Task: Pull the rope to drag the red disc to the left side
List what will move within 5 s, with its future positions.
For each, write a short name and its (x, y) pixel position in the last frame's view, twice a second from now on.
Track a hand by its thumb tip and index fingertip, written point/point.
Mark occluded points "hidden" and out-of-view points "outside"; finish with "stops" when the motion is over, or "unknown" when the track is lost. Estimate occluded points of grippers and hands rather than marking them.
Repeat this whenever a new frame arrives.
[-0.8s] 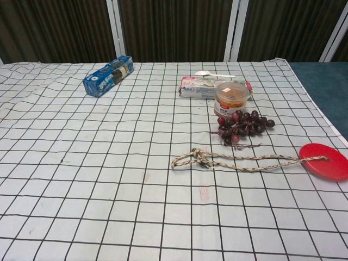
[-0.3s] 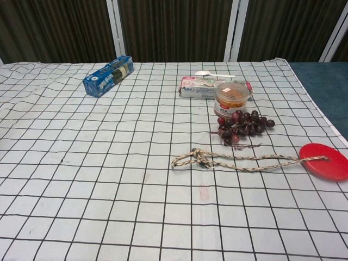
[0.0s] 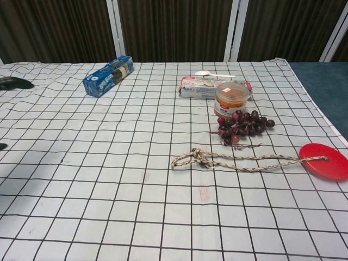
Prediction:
red disc: (325, 162) (325, 162) (325, 162) (325, 162) (325, 162) (325, 162) (270, 160) (155, 159) (47, 156) (14, 154) (14, 154)
braided beige rope: (239, 162) (239, 162) (239, 162) (239, 162) (239, 162) (241, 161) (188, 150) (79, 137) (11, 142) (3, 151) (7, 153)
robot hand: (7, 146)/(33, 86) (127, 176)/(154, 121) (169, 182)/(192, 132) (178, 178)/(194, 146) (184, 171)/(192, 157) (178, 161)/(180, 156) (114, 138)/(116, 135) outside outside outside outside

